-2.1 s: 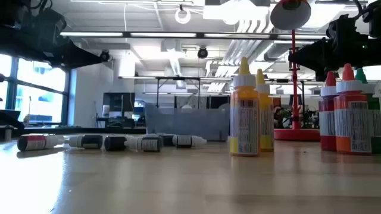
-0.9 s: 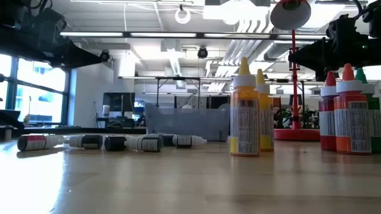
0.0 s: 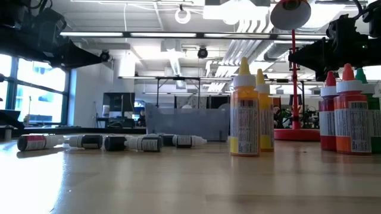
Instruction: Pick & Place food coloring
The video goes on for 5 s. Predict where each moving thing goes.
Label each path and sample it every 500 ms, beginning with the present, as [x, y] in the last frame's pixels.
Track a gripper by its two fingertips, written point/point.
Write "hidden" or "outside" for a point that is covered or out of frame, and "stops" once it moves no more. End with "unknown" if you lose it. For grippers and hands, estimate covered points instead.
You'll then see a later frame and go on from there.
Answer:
robot's left gripper: [102, 61]/[102, 61] [102, 61]/[102, 61] [102, 61]/[102, 61] [102, 58]/[102, 58] [101, 54]/[101, 54] [107, 34]/[106, 29] [122, 16]/[121, 11] [129, 20]/[128, 15] [130, 14]/[129, 9] stops
robot's right gripper: [288, 58]/[288, 58] [288, 58]/[288, 58] [288, 59]/[288, 59] [288, 59]/[288, 59] [288, 51]/[288, 52] [293, 14]/[288, 20] [305, 14]/[295, 21] [364, 32]/[341, 42] [359, 76]/[338, 81] [360, 82]/[344, 85] [353, 79]/[347, 80]

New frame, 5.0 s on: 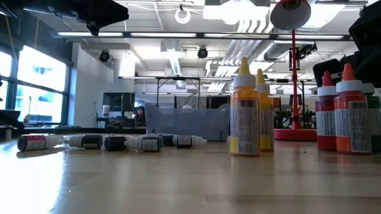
green food coloring bottle: [365, 112] [367, 105] [316, 107] [284, 61] [251, 54] [217, 75] [211, 100] [210, 113] [214, 118] stops
red food coloring bottle: [329, 113] [329, 113] [307, 114] stops
robot's left gripper: [130, 15]/[129, 10] [130, 15]/[129, 10] [130, 15]/[129, 10] [130, 15]/[129, 10] [130, 15]/[129, 10] [130, 16]/[129, 11] [129, 24]/[129, 20] stops
robot's right gripper: [353, 79]/[347, 80] [350, 70]/[344, 71] [304, 75]/[302, 74] [286, 24]/[286, 24] [245, 27]/[245, 27] [202, 57]/[202, 57] [195, 85]/[196, 84] [198, 93]/[199, 93] [200, 97]/[200, 97] [198, 87]/[198, 87] [200, 58]/[200, 59]

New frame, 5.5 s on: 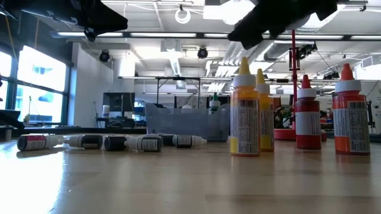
yellow food coloring bottle: [261, 112] [261, 112] [261, 112] [257, 112] [238, 99] [220, 107] [202, 116] [202, 116] [202, 116] [202, 116] [198, 100]
robot's right gripper: [234, 32]/[227, 37] [256, 66]/[244, 72] [263, 87]/[247, 91] [261, 100]/[247, 102] [240, 85]/[231, 86] [214, 57]/[213, 56] [217, 62]/[215, 63] [201, 80]/[196, 78] [200, 100]/[195, 99] [199, 100]/[195, 100] [192, 82]/[190, 83]

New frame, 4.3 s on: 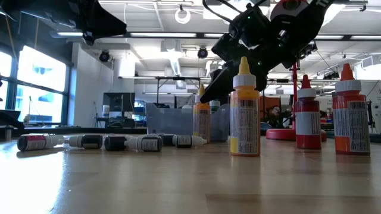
yellow food coloring bottle: [202, 116] [201, 115] [192, 78] [215, 105] [216, 116] stops
robot's right gripper: [200, 101]/[195, 100] [197, 99]/[195, 99] [192, 59]/[192, 60] [210, 88]/[210, 88] [211, 101]/[211, 101] [212, 103]/[213, 102] [212, 103]/[213, 102] [212, 103]/[212, 102] [215, 105]/[216, 105] stops

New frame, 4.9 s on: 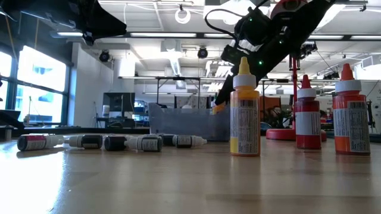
red food coloring bottle: [307, 114] [307, 114] [307, 114] [307, 114] [307, 114] [307, 114] [307, 114] [307, 114] [308, 113] [296, 105] [257, 80]
orange food coloring bottle: [350, 112] [350, 112] [350, 112] [350, 112] [350, 112] [350, 112] [350, 112] [350, 112] [358, 111] [362, 111] [361, 111]
robot's right gripper: [216, 106]/[217, 106] [214, 105]/[215, 104] [214, 104]/[215, 104] [211, 102]/[213, 101] [206, 84]/[208, 84] [247, 41]/[240, 46] [280, 57]/[274, 61] [301, 68]/[293, 73] [307, 106]/[298, 107] [300, 109]/[293, 110] [247, 54]/[244, 58]

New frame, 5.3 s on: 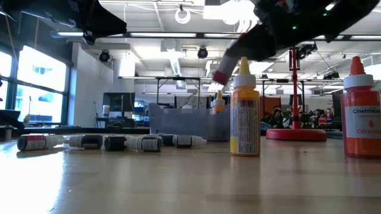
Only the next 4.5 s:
red food coloring bottle: [230, 61] [222, 95] [225, 115] stops
golden yellow food coloring bottle: [245, 110] [245, 110] [245, 110] [245, 110] [245, 110] [245, 110] [245, 110] [244, 107] [231, 89] [218, 70]
robot's right gripper: [225, 54]/[225, 57] [215, 91]/[215, 92] [217, 109]/[219, 109] [218, 110]/[220, 110] [221, 79]/[221, 81] [244, 52]/[231, 60] [243, 31]/[219, 47] [248, 76]/[222, 87] [230, 90]/[221, 94] [203, 21]/[202, 24]

